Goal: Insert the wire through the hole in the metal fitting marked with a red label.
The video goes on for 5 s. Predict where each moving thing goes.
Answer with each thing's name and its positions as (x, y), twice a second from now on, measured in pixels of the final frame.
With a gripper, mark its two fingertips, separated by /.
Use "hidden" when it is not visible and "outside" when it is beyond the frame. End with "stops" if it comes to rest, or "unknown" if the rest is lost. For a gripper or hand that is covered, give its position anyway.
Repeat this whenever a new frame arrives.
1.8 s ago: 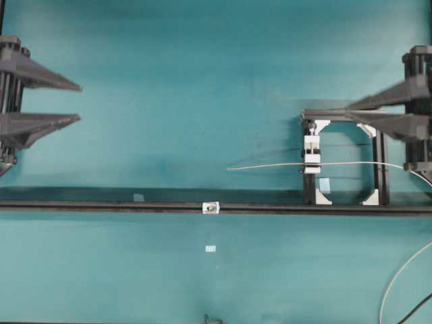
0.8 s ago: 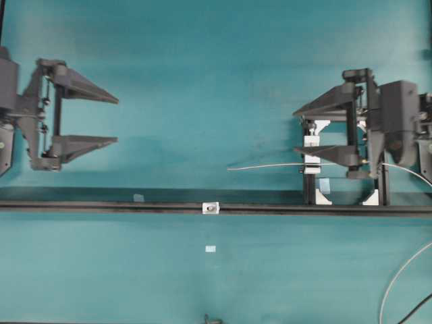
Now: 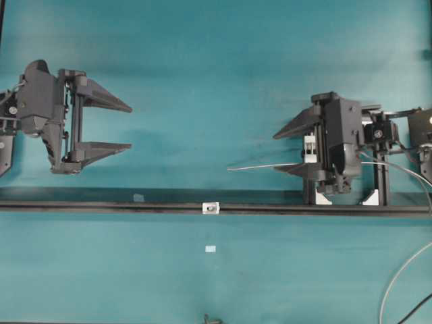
thin white wire: (341, 163) (341, 163) (341, 163) (341, 163) (341, 163) (341, 163) (341, 163) (341, 163) (340, 163) (339, 157) (343, 151)
robot's left gripper: (131, 115)/(131, 146) (131, 115)/(131, 146) (131, 115)/(131, 146) (131, 115)/(131, 146) (131, 115)/(131, 146) (131, 115)/(131, 146) (131, 115)/(131, 146) (131, 115)/(131, 146) (131, 115)/(131, 146) (135, 112)/(135, 143) (145, 109)/(145, 141)
robot's right gripper: (280, 170)/(281, 135) (269, 174)/(270, 140) (265, 176)/(267, 143) (264, 177)/(266, 144) (264, 177)/(266, 145) (261, 178)/(263, 145) (262, 162)/(262, 161) (263, 162)/(263, 161) (262, 161)/(262, 161) (264, 156)/(264, 156) (274, 152)/(274, 151)

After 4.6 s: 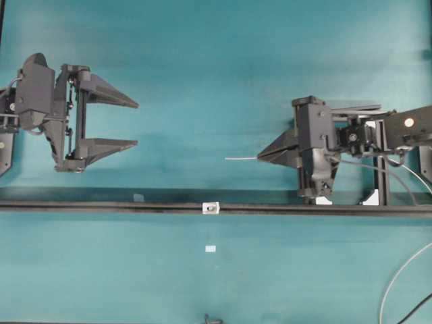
thin white wire: (339, 155) (344, 150) (347, 160) (344, 170) (342, 180) (344, 184) (345, 185) (344, 185) (343, 186) (341, 188) (339, 189)
robot's left gripper: (138, 111)/(137, 143) (146, 108)/(146, 141) (141, 139)/(136, 173) (150, 166)/(143, 199) (151, 172)/(144, 203) (147, 172)/(140, 202) (156, 176)/(149, 205) (155, 179)/(148, 209) stops
robot's right gripper: (265, 156)/(265, 156) (276, 151)/(276, 151) (281, 167)/(281, 167) (278, 181)/(278, 181) (272, 198)/(272, 197) (276, 207)/(276, 207) (276, 209)/(276, 209) (276, 208)/(276, 208) (276, 208)/(276, 208) (269, 211)/(269, 211) (266, 212)/(266, 212)

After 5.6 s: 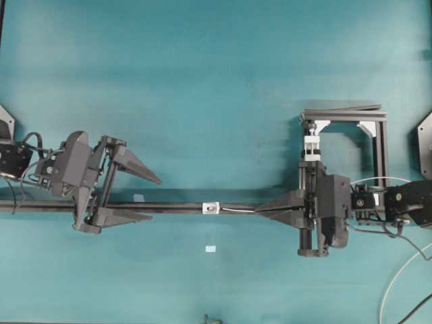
thin white wire: (336, 190) (335, 190) (334, 192) (331, 192) (326, 196) (321, 201) (317, 204) stops
robot's left gripper: (158, 186)/(150, 216) (158, 190)/(150, 219) (159, 190)/(151, 220) (160, 191)/(152, 220) (163, 193)/(155, 222) (169, 195)/(162, 221) (176, 199)/(169, 224) (189, 199)/(184, 224) (198, 202)/(195, 224) (196, 211)/(196, 211) (196, 212)/(196, 212)
robot's right gripper: (262, 211)/(262, 210) (261, 210)/(261, 210) (258, 211)/(258, 211) (254, 209)/(254, 208) (246, 205)/(247, 205) (236, 206)/(236, 206) (228, 206)/(228, 206) stops

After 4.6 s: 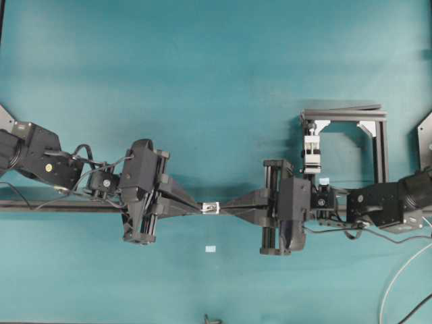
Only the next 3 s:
thin white wire: (317, 205) (317, 205) (313, 206) (303, 223) (290, 219) (288, 219) (301, 221)
robot's left gripper: (196, 212)/(196, 212) (196, 212)/(196, 212) (191, 211)/(191, 211) (154, 210)/(154, 210) (121, 203)/(121, 203) (116, 200)/(116, 200) (119, 185)/(117, 206)
robot's right gripper: (228, 206)/(228, 206) (227, 209)/(227, 205) (226, 227)/(231, 185) (231, 225)/(236, 183) stops

